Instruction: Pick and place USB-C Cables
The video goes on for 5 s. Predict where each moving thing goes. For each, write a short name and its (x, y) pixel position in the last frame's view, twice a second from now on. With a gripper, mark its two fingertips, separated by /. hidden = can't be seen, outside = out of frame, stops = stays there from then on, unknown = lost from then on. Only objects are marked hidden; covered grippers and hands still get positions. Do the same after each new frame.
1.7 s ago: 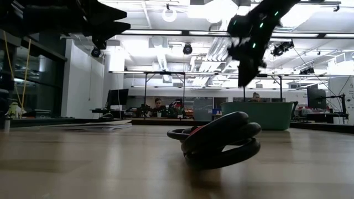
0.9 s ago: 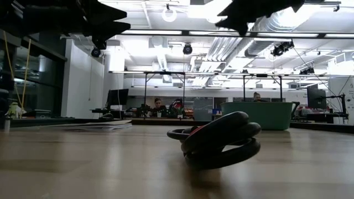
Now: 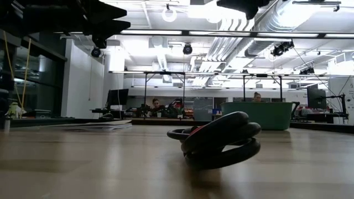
robot's left gripper: (131, 24)/(131, 16) (131, 24)/(131, 17) (131, 24)/(131, 17) (131, 24)/(131, 17) (131, 24)/(131, 17) (131, 26)/(131, 18) (131, 26)/(131, 18) (131, 26)/(131, 18) (131, 26)/(131, 19) outside outside
robot's right gripper: outside/(217, 5) (220, 12)/(220, 15) (221, 20)/(221, 20) (257, 16)/(257, 16) (267, 34)/(267, 34) (272, 49)/(272, 49) (278, 49)/(278, 49) stops

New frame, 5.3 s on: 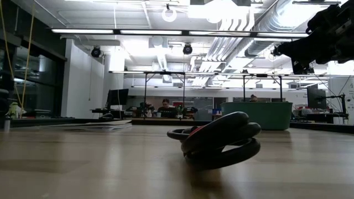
robot's left gripper: outside outside outside outside outside outside outside outside outside outside (48, 102)/(48, 102)
robot's right gripper: (277, 51)/(277, 51) (277, 51)/(277, 51) (277, 51)/(277, 51) (277, 51)/(277, 51) (276, 51)/(276, 51) (276, 51)/(276, 51) (276, 52)/(276, 52) (276, 55)/(276, 55) (275, 56)/(275, 56) stops

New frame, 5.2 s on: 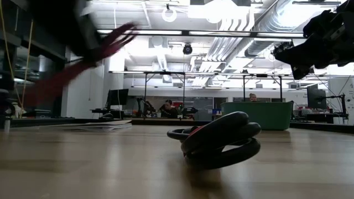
red bundled USB-C cable: (79, 66) (139, 45) (178, 22) (160, 11) (159, 11) (158, 13) (157, 14) (161, 14) (173, 18) (175, 19) (177, 21)
robot's left gripper: (128, 74)/(128, 74) (198, 37)/(198, 37) (180, 27)/(180, 27) (159, 5)/(159, 5) (163, 8)/(163, 8) (162, 13)/(162, 13) (162, 12)/(162, 12) (166, 11)/(166, 11) (178, 16)/(178, 16) (183, 20)/(183, 20) (183, 19)/(183, 19)
robot's right gripper: (275, 58)/(275, 58) (274, 60)/(274, 60) (274, 60)/(274, 60) (269, 36)/(269, 36) (263, 38)/(263, 38) (261, 47)/(258, 55) (258, 45)/(255, 58) (216, 34)/(217, 45) (180, 21)/(179, 36) (173, 18)/(172, 33) (173, 28)/(172, 31)

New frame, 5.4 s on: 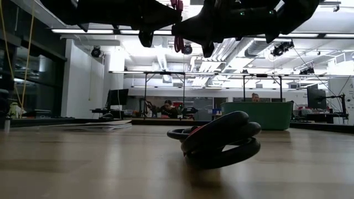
red bundled USB-C cable: (179, 23) (179, 23) (179, 22) (181, 21) (231, 22) (246, 20) (231, 38) (241, 70) (251, 94) (256, 101) (256, 102)
robot's left gripper: (183, 21)/(183, 20) (183, 21)/(183, 20) (183, 22)/(184, 17) (176, 22)/(178, 11) (139, 10)/(140, 0) (136, 7)/outside stops
robot's right gripper: (173, 31)/(173, 31) (173, 31)/(173, 31) (173, 32)/(173, 32) (175, 30)/(175, 30) (224, 33)/(224, 34) (240, 27)/(240, 27) (228, 44)/(228, 44) (241, 77)/(241, 77) (255, 98)/(255, 98) (261, 106)/(261, 106) (261, 116)/(261, 116)

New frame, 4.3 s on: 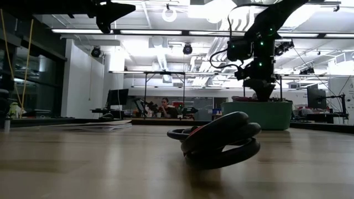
robot's right gripper: (263, 106)/(263, 106) (260, 109)/(260, 109) (262, 120)/(262, 120) (261, 120)/(262, 120) (260, 119)/(261, 119) (260, 120)/(262, 119) (256, 119)/(262, 118) (252, 87)/(257, 88) (254, 38)/(259, 42) outside/(238, 12) outside

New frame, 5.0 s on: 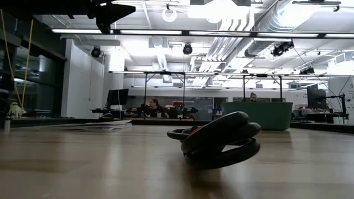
robot's left gripper: (136, 9)/outside (136, 7)/outside (136, 7)/outside (136, 7)/outside (136, 7)/outside (136, 7)/outside (136, 7)/outside (136, 7)/outside (136, 7)/outside (136, 7)/outside outside
robot's right gripper: outside outside outside outside outside outside outside (248, 2)/(248, 3) (248, 6)/(248, 6) stops

